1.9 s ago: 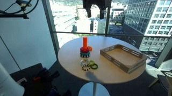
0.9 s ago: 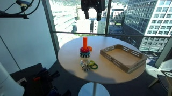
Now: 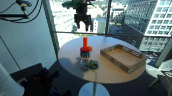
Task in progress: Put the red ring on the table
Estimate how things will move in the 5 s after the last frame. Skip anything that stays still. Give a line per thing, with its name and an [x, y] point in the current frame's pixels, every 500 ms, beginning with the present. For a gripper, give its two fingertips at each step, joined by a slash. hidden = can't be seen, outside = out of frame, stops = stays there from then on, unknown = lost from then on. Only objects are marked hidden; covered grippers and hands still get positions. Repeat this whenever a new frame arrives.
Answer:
gripper: [86, 32]/[79, 29] [84, 37]/[77, 35] [84, 38]/[77, 35] [84, 42]/[78, 39] [84, 47]/[78, 43] [83, 49]/[78, 45] [84, 51]/[79, 47] [84, 52]/[79, 48] [85, 52]/[81, 48] [85, 52]/[81, 49] [85, 52]/[82, 49]

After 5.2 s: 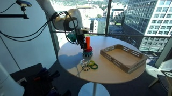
red ring: [88, 49] [88, 46] [89, 42] [88, 37] [86, 33] [82, 35] [81, 40] [80, 45] [79, 49] [78, 52] [78, 53]
gripper: [85, 51]/[82, 49] [85, 49]/[82, 46] [85, 44]/[82, 42] [85, 39]/[82, 36] [83, 35]/[80, 33] [79, 37]/[76, 35] [79, 42]/[75, 41] [78, 47]/[74, 45] [78, 51]/[74, 49] [78, 54]/[73, 51] [78, 54]/[73, 50]

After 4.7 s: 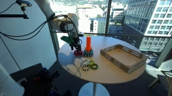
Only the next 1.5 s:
gripper: [78, 54]/[73, 50] [79, 52]/[73, 48] [78, 45]/[72, 42] [78, 38]/[73, 35]

